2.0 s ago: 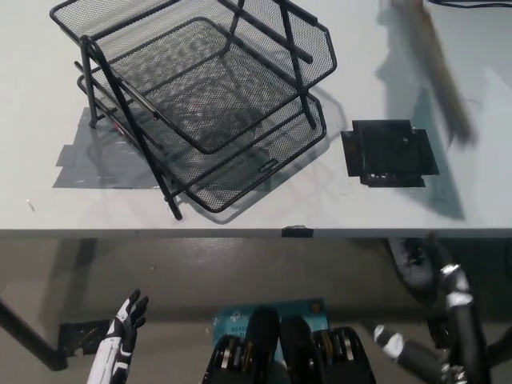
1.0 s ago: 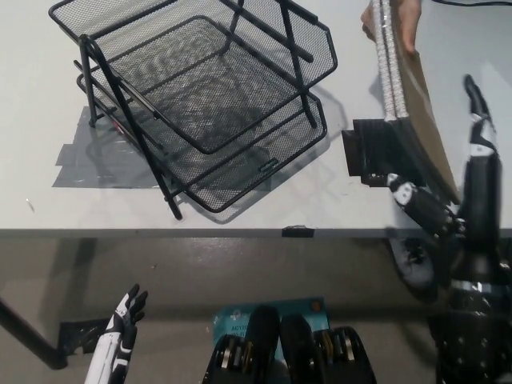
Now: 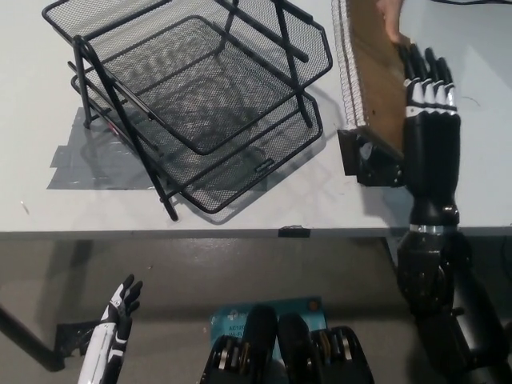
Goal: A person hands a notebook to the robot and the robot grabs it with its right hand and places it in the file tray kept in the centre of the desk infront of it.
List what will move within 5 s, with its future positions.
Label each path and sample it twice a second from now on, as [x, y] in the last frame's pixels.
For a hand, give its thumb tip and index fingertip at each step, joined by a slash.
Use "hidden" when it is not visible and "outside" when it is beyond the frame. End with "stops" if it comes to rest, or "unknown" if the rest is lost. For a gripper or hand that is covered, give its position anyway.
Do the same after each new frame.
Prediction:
brown spiral notebook: [378, 64] [381, 55] [374, 48] [448, 30] hidden [456, 20] [282, 36] [246, 67] [250, 82] [251, 78] [229, 53]
left robot hand: [128, 317]/[140, 283] [128, 317]/[139, 283] [127, 326]/[138, 293] [130, 327]/[142, 294] [131, 329]/[143, 295] [134, 340]/[146, 307] [134, 343]/[146, 310] [134, 336]/[146, 303] [131, 332]/[143, 298] [133, 326]/[145, 291] [134, 325]/[146, 290]
right robot hand: [359, 139]/[403, 48] [383, 126]/[406, 92] [402, 118]/[430, 102] [475, 86]/[502, 70] outside [456, 52]/[477, 10] [319, 67]/[326, 40] [276, 90]/[273, 72] [286, 110]/[282, 98] [286, 106]/[282, 96] [258, 77]/[255, 64]
human hand: [395, 41]/[364, 12] [395, 25]/[364, 6] [394, 30]/[364, 18] [402, 28]/[386, 11] outside outside outside outside outside outside outside

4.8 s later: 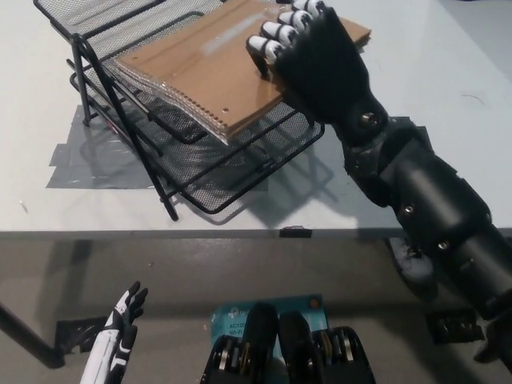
brown spiral notebook: [237, 62] [216, 41] [216, 36] [212, 41] [210, 46] [217, 51] [223, 56] [225, 59] stops
left robot hand: [134, 325]/[146, 290] [136, 324]/[148, 288] [138, 323]/[150, 288] [140, 321]/[151, 286] [141, 321]/[152, 288] [146, 316]/[153, 289] [151, 305]/[154, 282] [154, 295]/[155, 271] [155, 287]/[157, 264] [153, 287]/[160, 262] [152, 297]/[160, 269]
right robot hand: [268, 88]/[265, 76] [243, 61]/[239, 47] [245, 62]/[242, 47] [239, 71]/[234, 56] [238, 84]/[210, 26] [264, 90]/[237, 2] [297, 89]/[293, 0] [323, 91]/[332, 2] [374, 121]/[368, 24] [401, 237]/[396, 127] [364, 333]/[379, 231]

